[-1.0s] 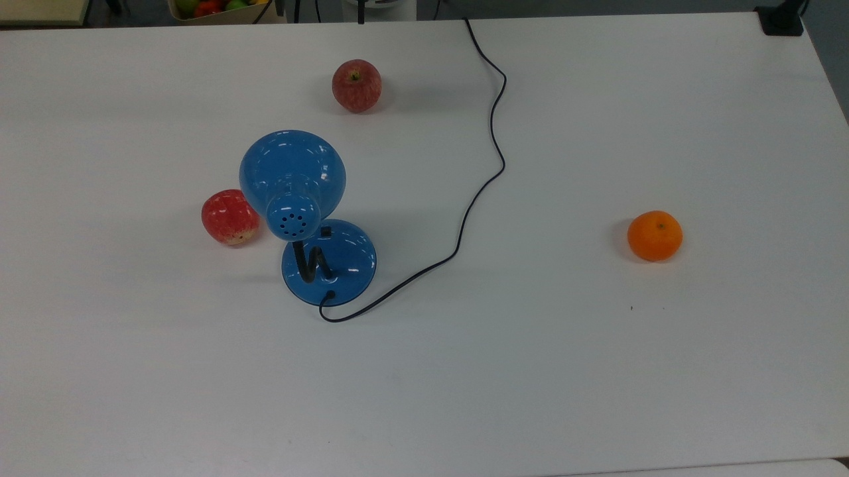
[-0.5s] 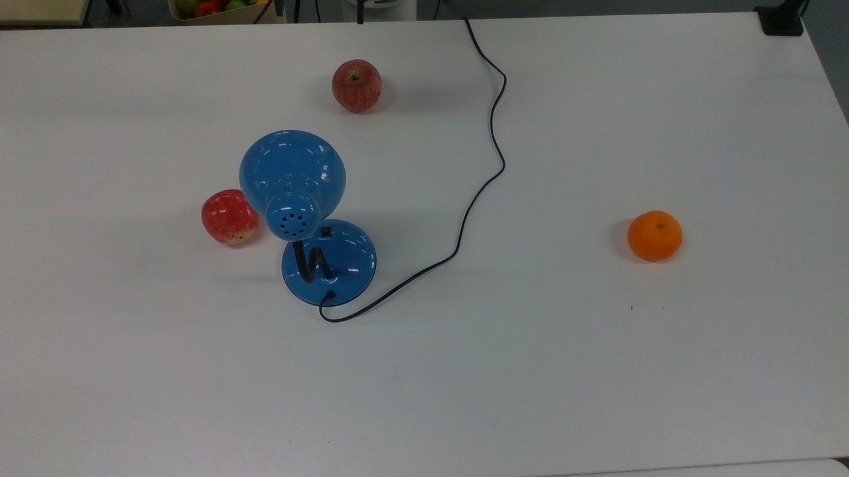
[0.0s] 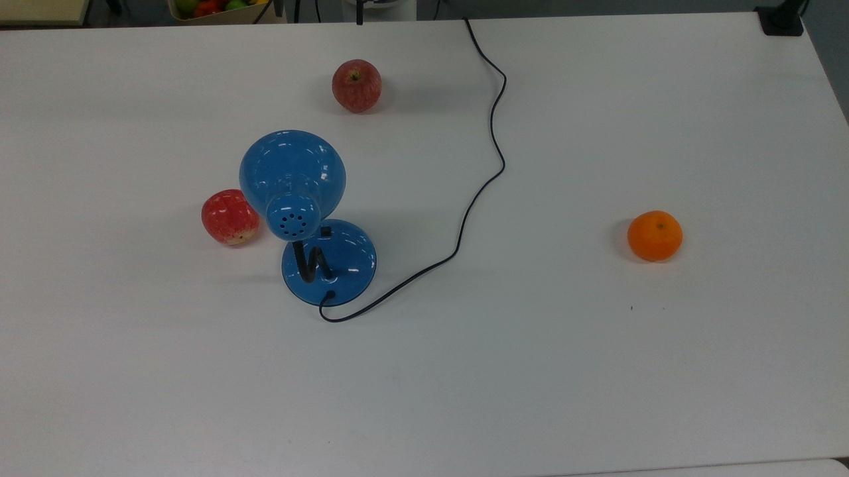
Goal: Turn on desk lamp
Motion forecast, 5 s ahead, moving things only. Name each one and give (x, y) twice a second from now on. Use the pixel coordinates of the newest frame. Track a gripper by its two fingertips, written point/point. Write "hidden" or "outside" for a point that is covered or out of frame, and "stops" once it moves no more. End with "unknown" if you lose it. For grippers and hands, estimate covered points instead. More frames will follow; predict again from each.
robot gripper: (280, 15)/(359, 24) (310, 28)/(329, 31) (319, 39)/(325, 41) (327, 100)/(333, 100) (319, 164)/(326, 165) (321, 205)/(327, 206) (322, 229)/(329, 229) (323, 237)/(330, 238) (324, 240)/(330, 241) (326, 225)/(331, 225) (326, 154)/(333, 155)

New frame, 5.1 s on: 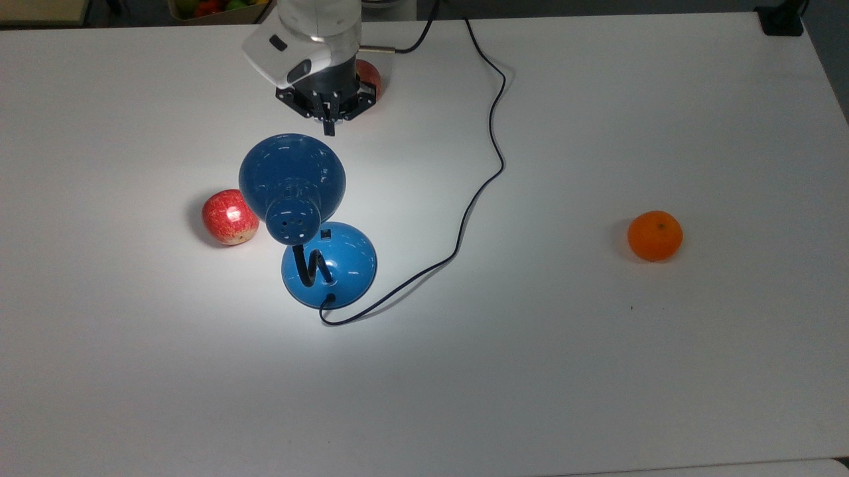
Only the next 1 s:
robot gripper: (326, 134)/(333, 135) (323, 66)/(330, 67) (305, 40)/(338, 43)

